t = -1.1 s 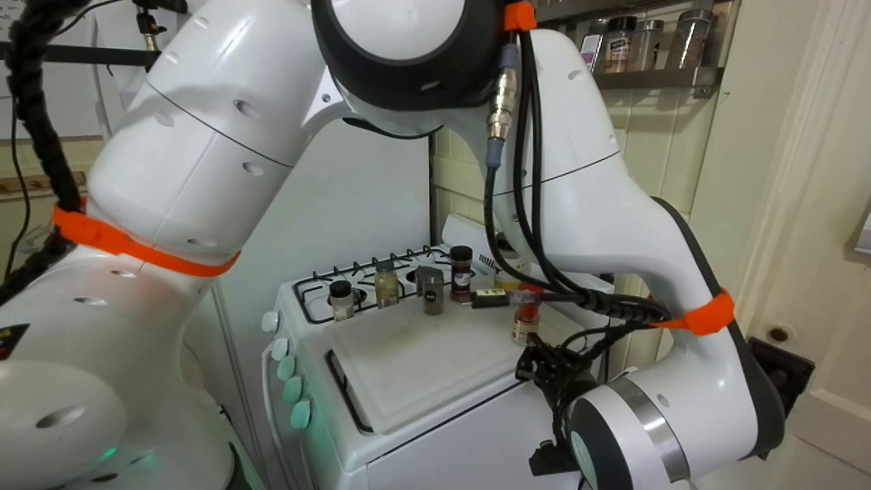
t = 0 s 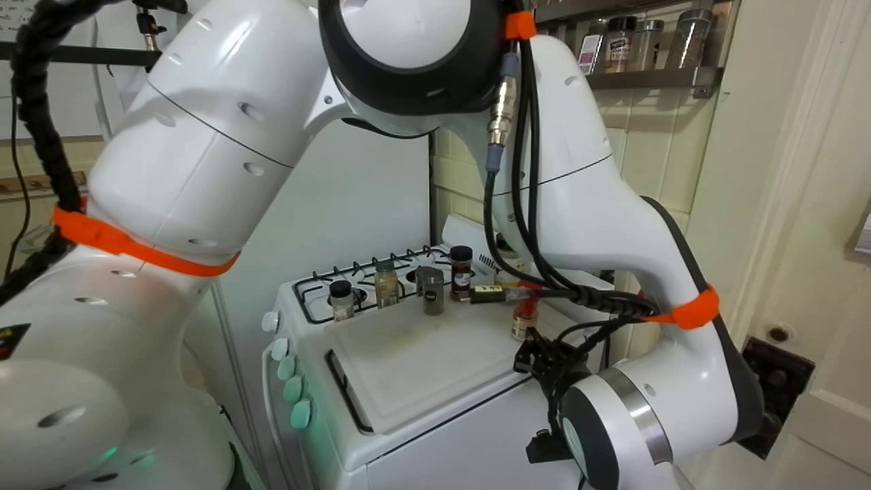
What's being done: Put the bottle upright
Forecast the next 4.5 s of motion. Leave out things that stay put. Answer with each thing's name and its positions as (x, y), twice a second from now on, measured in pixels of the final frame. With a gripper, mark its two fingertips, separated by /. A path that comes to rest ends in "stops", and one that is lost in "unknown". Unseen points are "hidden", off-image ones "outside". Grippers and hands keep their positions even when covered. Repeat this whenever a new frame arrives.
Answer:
spice bottle with red cap: (524, 312) (521, 307) (518, 302) (516, 299) stops
gripper: (527, 333)/(527, 333) (520, 330)/(520, 330) (519, 326)/(519, 326) (515, 322)/(515, 322) (514, 320)/(514, 320) (514, 320)/(514, 320) (516, 326)/(516, 326) (518, 323)/(516, 323) (520, 312)/(491, 318) (517, 260)/(474, 279)

